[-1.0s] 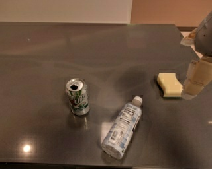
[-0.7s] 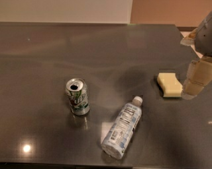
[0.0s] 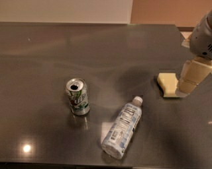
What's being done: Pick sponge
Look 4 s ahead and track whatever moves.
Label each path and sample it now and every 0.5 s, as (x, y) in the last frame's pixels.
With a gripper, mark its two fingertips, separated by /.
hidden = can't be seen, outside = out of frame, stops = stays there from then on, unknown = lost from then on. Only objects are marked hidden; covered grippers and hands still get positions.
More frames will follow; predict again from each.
yellow sponge: (170, 85) (170, 85) (170, 85) (170, 85) (170, 85) (171, 84) (171, 81) (171, 76) (171, 71)
robot gripper: (181, 94)/(184, 44) (173, 93)/(184, 51) (168, 93)/(183, 57) (163, 95)/(178, 66) (161, 97)/(175, 72) (163, 94)/(173, 77) (165, 88)/(173, 75) (167, 82)/(174, 70) (169, 76)/(175, 65)

